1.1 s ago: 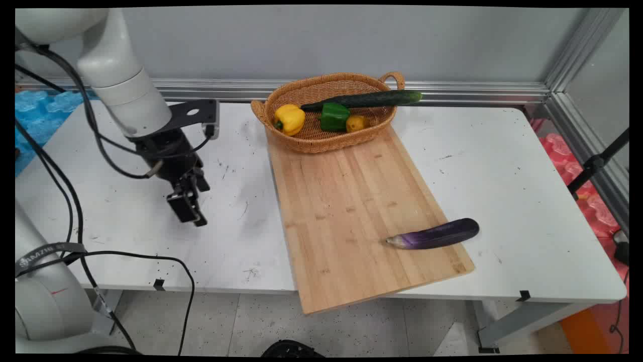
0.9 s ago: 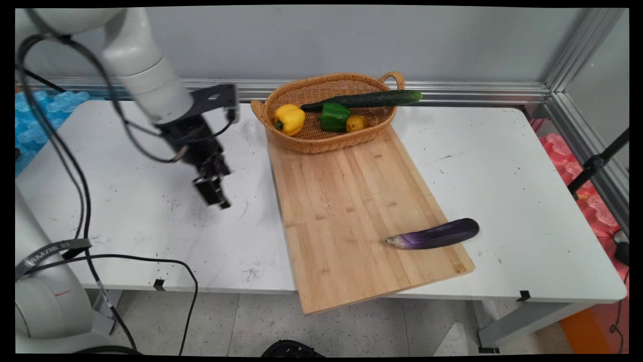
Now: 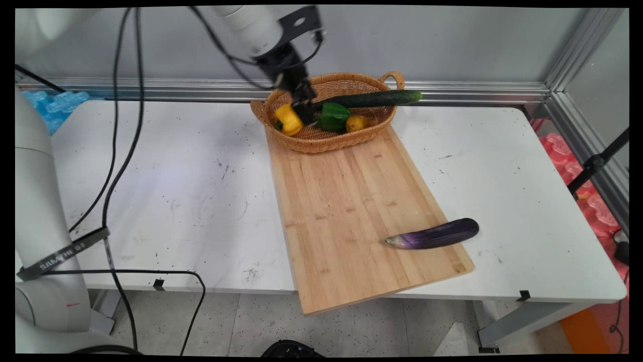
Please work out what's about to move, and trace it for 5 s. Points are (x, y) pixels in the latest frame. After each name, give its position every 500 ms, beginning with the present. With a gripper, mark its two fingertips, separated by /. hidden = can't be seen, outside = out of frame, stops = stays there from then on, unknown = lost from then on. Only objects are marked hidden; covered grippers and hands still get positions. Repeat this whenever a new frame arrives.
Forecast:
green cucumber: (366, 100) (366, 100) (366, 100) (366, 100) (366, 100) (366, 99) (370, 96) (384, 89) (407, 85) (421, 99) (419, 128)
black robot gripper: (310, 123)/(311, 97) (346, 97)/(346, 70) (356, 98)/(360, 70) (356, 103)/(362, 78) (355, 109)/(362, 84) (360, 109)/(363, 92) (367, 105)/(368, 91) (381, 98)/(382, 84) (404, 97)/(404, 81) (420, 113)/(419, 95) (420, 143)/(417, 123)

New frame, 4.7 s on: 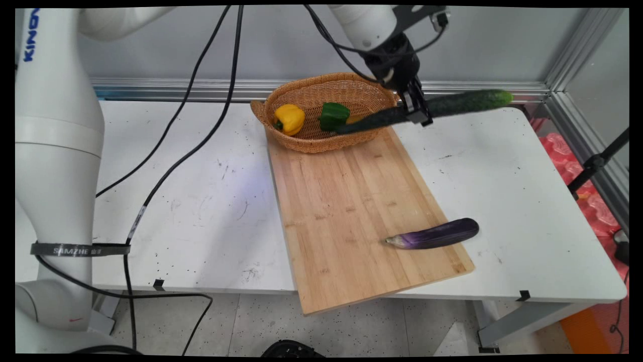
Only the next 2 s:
green cucumber: (426, 109) (412, 145) (391, 182) (375, 202) (368, 223)
black robot gripper: (426, 124)/(424, 104) (414, 159)/(411, 139) (395, 195)/(391, 176) (383, 213)/(379, 195) (383, 230)/(379, 213)

